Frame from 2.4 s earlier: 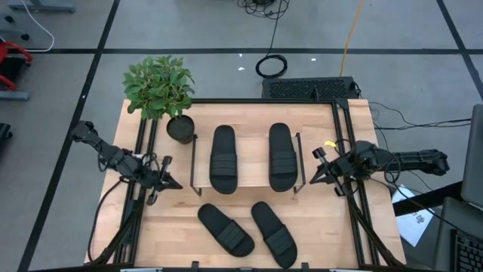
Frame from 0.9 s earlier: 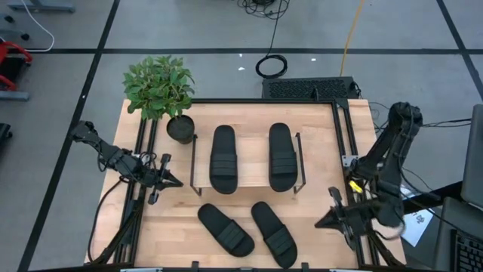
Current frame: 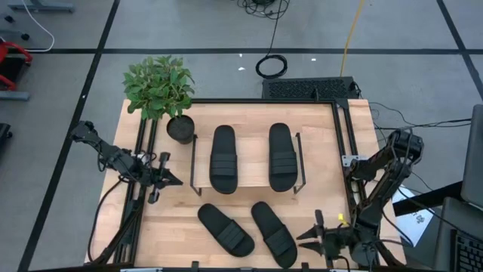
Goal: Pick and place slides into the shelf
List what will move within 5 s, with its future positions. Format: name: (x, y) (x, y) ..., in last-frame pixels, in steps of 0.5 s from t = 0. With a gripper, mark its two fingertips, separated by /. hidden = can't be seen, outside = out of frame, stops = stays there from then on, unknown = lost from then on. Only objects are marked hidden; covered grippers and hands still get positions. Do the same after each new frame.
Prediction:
black slide sandal: (275, 234) (275, 234) (275, 234) (273, 232) (269, 231) (266, 231) (266, 220) (266, 202) (273, 191) (275, 183) (275, 182)
robot's right gripper: (298, 246)/(297, 240) (294, 264)/(291, 254) (285, 261)/(283, 254) (277, 248)/(275, 241) (275, 235)/(275, 231) (270, 233)/(270, 233) (270, 225)/(270, 225) (270, 207)/(270, 207) (273, 195)/(273, 195) (274, 191)/(274, 191) (274, 197)/(274, 195)

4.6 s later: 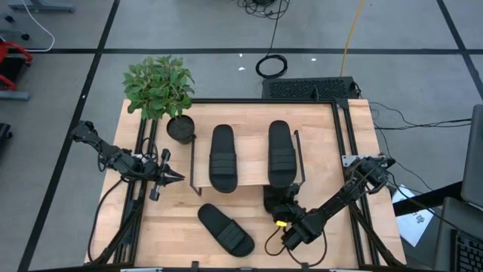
robot's left gripper: (184, 178)/(184, 179) (184, 178)/(184, 179) (184, 179)/(183, 180) (181, 184)/(180, 186) (171, 186)/(171, 188) (174, 184)/(174, 185) (176, 185)/(176, 186) stops
robot's right gripper: (275, 191)/(275, 191) (274, 199)/(274, 196) (275, 209)/(277, 200) (287, 202)/(287, 201) (315, 164)/(315, 164) (306, 163)/(306, 163) (301, 171)/(301, 171) (301, 182)/(301, 182) (301, 187)/(301, 187) (303, 187)/(303, 187) (311, 178)/(311, 178)

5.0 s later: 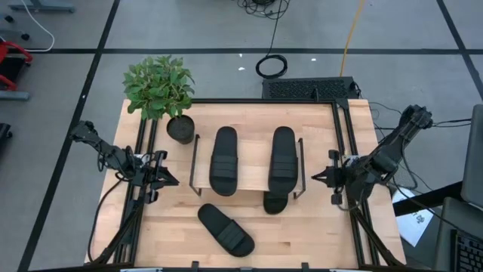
black slide sandal: (226, 230) (226, 230) (226, 230) (226, 230) (226, 230) (226, 230) (226, 230) (226, 230) (226, 233) (227, 239) (229, 244)
robot's left gripper: (178, 184)/(178, 185) (170, 198)/(169, 200) (175, 210)/(174, 211) (190, 226)/(189, 227) (209, 243)/(208, 247) (222, 227)/(221, 245) (216, 227)/(216, 246) (223, 230)/(222, 249) (229, 238)/(225, 255) (227, 251)/(226, 252) (221, 259)/(221, 259)
robot's right gripper: (312, 178)/(312, 178) (316, 181)/(316, 181) (320, 218)/(320, 218) (316, 241)/(316, 241) (319, 247)/(319, 247) (323, 250)/(323, 250) (323, 250)/(323, 250) (322, 250)/(322, 250) (322, 250)/(322, 250) (321, 249)/(321, 249) (319, 247)/(319, 247)

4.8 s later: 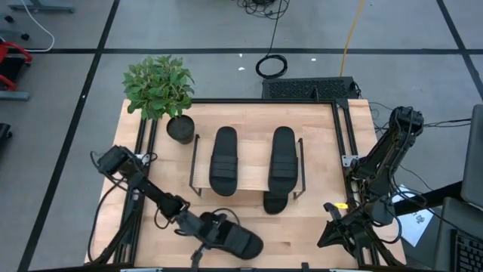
black slide sandal: (232, 236) (226, 253) (226, 249) (229, 236) (231, 224) (235, 229) stops
robot's left gripper: (228, 252)/(228, 252) (214, 263)/(214, 263) (214, 255)/(214, 255) (213, 241)/(213, 241) (222, 235)/(221, 236) (232, 230)/(223, 239) (221, 231)/(212, 244) (206, 202)/(206, 211) (199, 201)/(200, 221) (190, 185)/(196, 206) (189, 175)/(197, 194)
robot's right gripper: (319, 247)/(319, 247) (319, 247)/(319, 247) (310, 239)/(310, 239) (305, 234)/(305, 234) (302, 230)/(302, 230) (302, 230)/(302, 230) (305, 243)/(305, 243) (293, 246)/(293, 244) stops

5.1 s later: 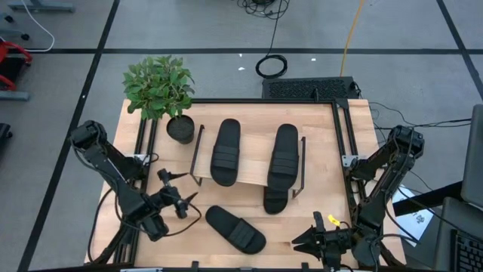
robot's left gripper: (189, 173)/(198, 191) (194, 171)/(202, 189) (202, 180)/(207, 200) (202, 180)/(207, 200) (202, 180)/(207, 200) (203, 178)/(208, 198) (204, 178)/(208, 198) (204, 180)/(209, 199) (204, 180)/(209, 199) (198, 180)/(203, 200) (187, 180)/(193, 200)
robot's right gripper: (294, 248)/(293, 243) (294, 248)/(293, 243) (293, 248)/(292, 242) (301, 218)/(303, 212) (323, 224)/(323, 224) (312, 216)/(312, 216) (303, 202)/(303, 202) (299, 196)/(299, 196) (300, 195)/(300, 195) (306, 207)/(306, 207) (309, 232)/(309, 232)

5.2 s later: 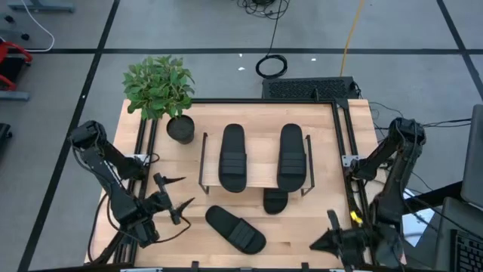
robot's right gripper: (311, 248)/(311, 248) (303, 270)/(303, 270) outside/(280, 270) outside/(271, 263) (262, 263)/(257, 253) (262, 270)/(256, 261) (253, 251)/(248, 242) (247, 238)/(244, 231) (245, 237)/(241, 229) (242, 227)/(242, 226) (248, 225)/(248, 225)

